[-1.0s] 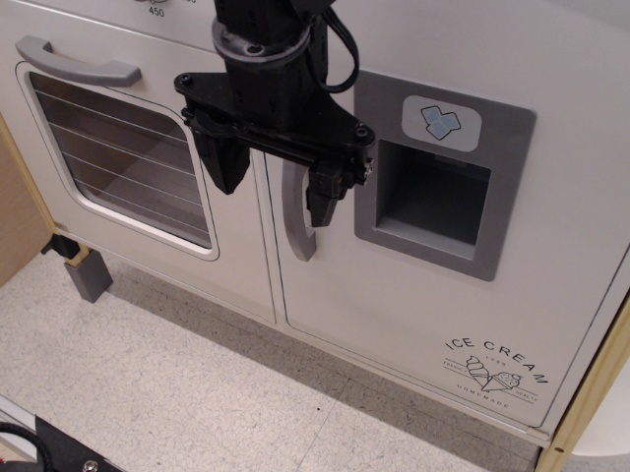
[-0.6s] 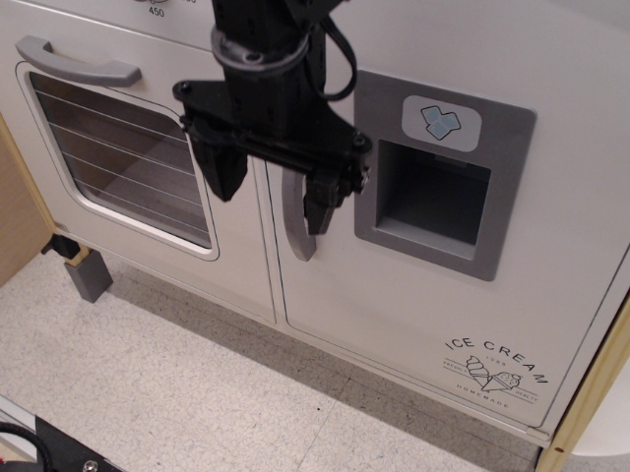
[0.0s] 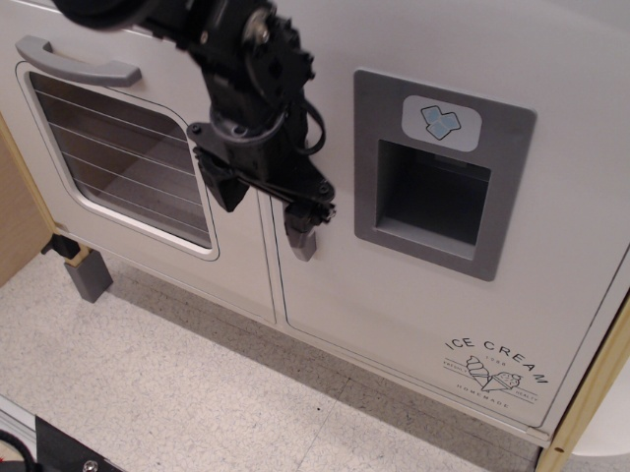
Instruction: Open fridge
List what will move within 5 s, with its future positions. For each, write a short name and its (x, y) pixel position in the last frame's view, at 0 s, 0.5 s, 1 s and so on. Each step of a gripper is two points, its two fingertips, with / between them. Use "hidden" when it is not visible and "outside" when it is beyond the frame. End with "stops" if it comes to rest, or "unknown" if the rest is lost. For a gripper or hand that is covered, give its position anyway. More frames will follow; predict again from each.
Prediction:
white toy fridge door: (429, 191) (429, 191) (429, 191) (427, 192) (416, 199) (412, 204) (416, 200) (417, 198) (418, 197) (416, 200) (406, 216)
black robot gripper: (229, 211)/(298, 245) (250, 204)/(312, 233) (271, 197)/(323, 219) (271, 206)/(295, 214) (252, 245)/(277, 253) (168, 254)/(224, 282) (70, 190)/(148, 202) (68, 121)/(151, 117) (67, 52)/(154, 32) (131, 52)/(214, 22) (157, 84)/(236, 64)

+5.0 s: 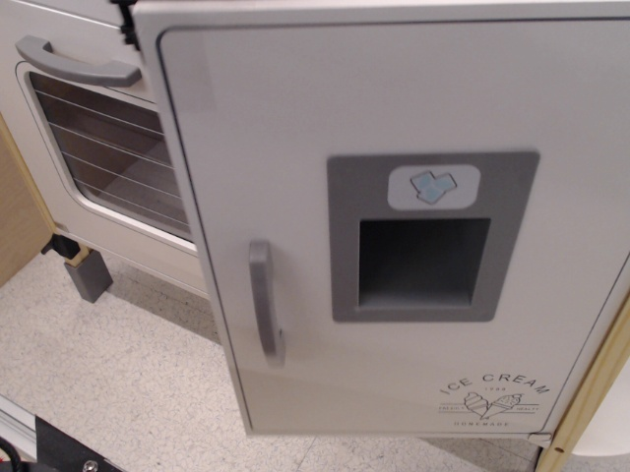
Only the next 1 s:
white toy fridge door: (406, 216) (429, 274) (453, 332)
black robot gripper: (157, 84)/(236, 64) (161, 179)/(252, 182) (165, 275)/(268, 300)

